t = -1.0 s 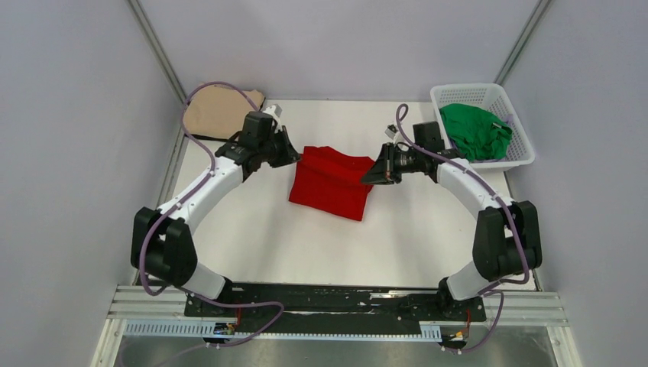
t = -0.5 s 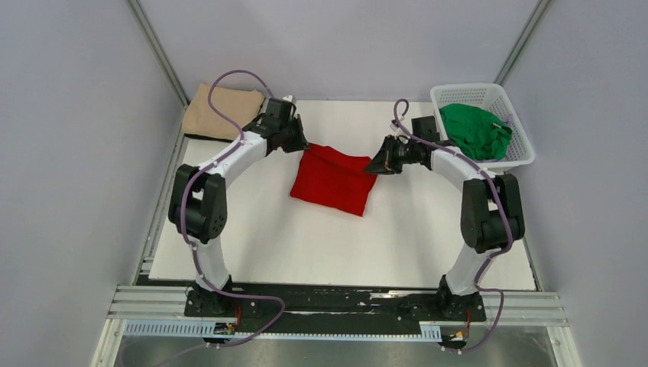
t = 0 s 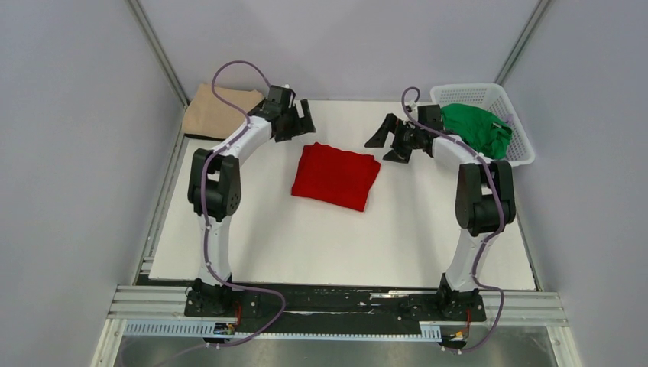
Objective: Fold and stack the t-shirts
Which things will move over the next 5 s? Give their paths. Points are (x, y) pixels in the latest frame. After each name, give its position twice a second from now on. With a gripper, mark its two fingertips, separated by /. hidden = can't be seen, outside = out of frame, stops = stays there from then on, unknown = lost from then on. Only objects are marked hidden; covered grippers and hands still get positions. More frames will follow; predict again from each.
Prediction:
red t-shirt: (336, 176) (336, 176) (336, 176) (337, 205) (337, 206) (338, 206) (339, 201) (309, 175) (250, 122) (231, 101) (233, 97)
robot's left gripper: (293, 138)/(316, 131) (313, 139)/(333, 132) (318, 150)/(337, 143) (305, 180)/(327, 175) (289, 184)/(315, 178) (302, 195)/(322, 190) (322, 189)/(322, 189) (292, 150)/(292, 150) (246, 98)/(246, 98) (231, 76)/(231, 76) (229, 68)/(229, 68)
robot's right gripper: (365, 145)/(382, 157) (350, 140)/(364, 152) (349, 151)/(364, 164) (350, 167)/(368, 178) (372, 162)/(395, 171) (392, 177)/(418, 188) (408, 176)/(435, 188) (414, 179)/(441, 192) (416, 185)/(445, 197) (417, 183)/(445, 194) (419, 181)/(447, 192)

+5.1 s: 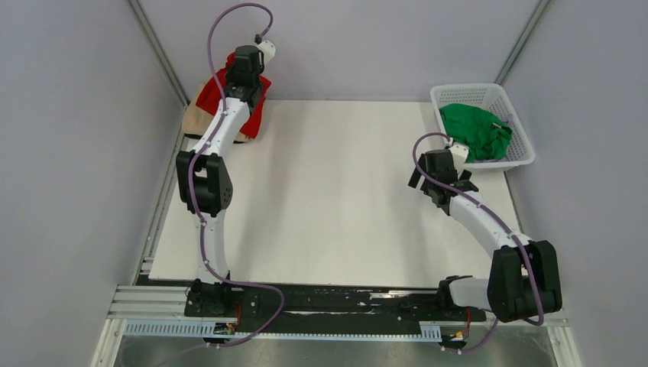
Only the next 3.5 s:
red t-shirt: (234, 96) (230, 104) (226, 108) (223, 106) stops
robot's left gripper: (229, 69)/(229, 69) (213, 78)/(213, 78) (201, 89)/(201, 89) (178, 79)/(198, 86) (180, 82)/(206, 87) (199, 100)/(226, 96) (250, 153)/(276, 148) (254, 186)/(281, 180)
robot's right gripper: (419, 181)/(447, 192) (420, 180)/(449, 192) (421, 179)/(450, 189) (419, 178)/(448, 189) (419, 175)/(447, 187) (420, 171)/(448, 185) (406, 175)/(433, 187) (398, 189)/(423, 199)

